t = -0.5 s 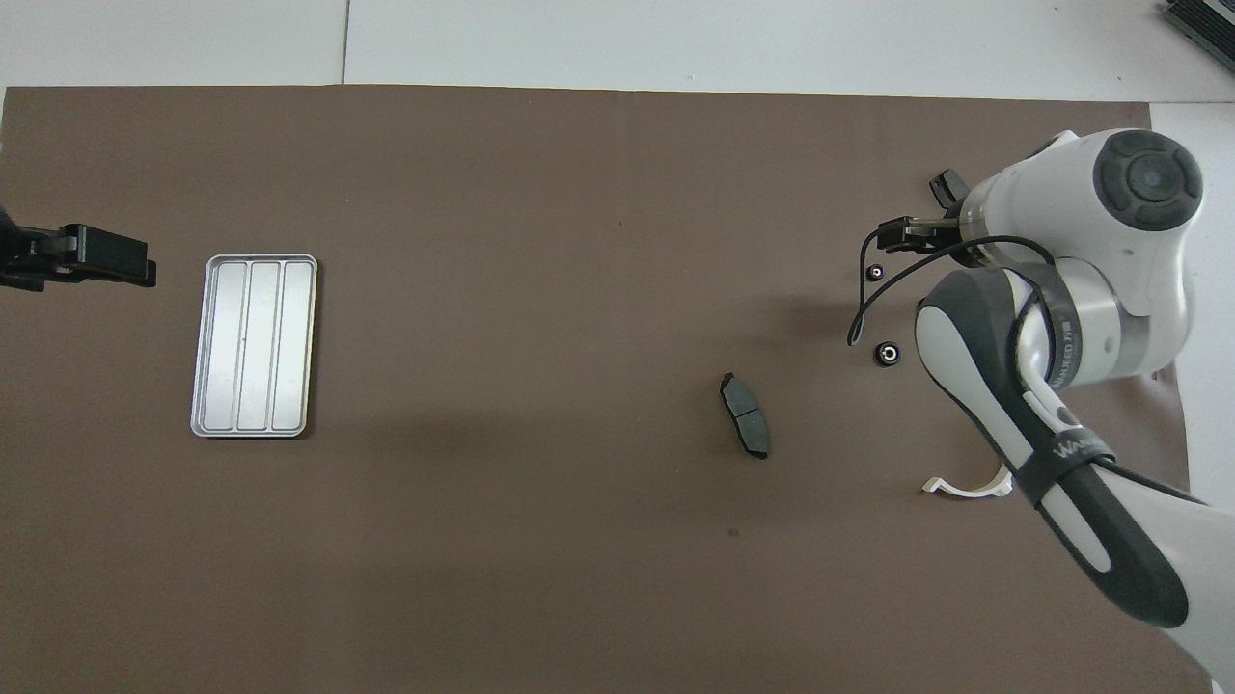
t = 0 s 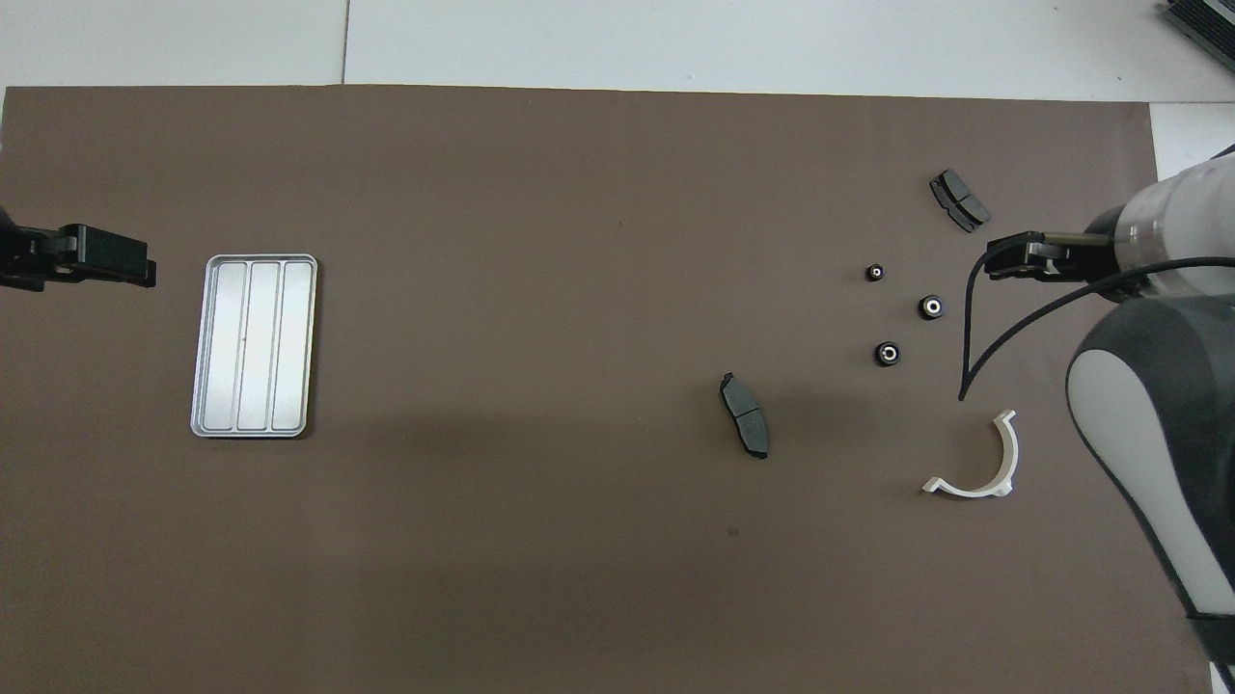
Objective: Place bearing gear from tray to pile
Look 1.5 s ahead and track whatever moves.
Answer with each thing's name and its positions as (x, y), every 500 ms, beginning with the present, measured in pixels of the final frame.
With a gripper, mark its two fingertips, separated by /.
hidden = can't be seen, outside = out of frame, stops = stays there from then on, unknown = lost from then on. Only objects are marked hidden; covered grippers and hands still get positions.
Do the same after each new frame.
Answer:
robot's right gripper: (1117, 287)/(1015, 276) (1216, 324)/(1105, 307) outside/(1127, 323) (1222, 340)/(1109, 330)

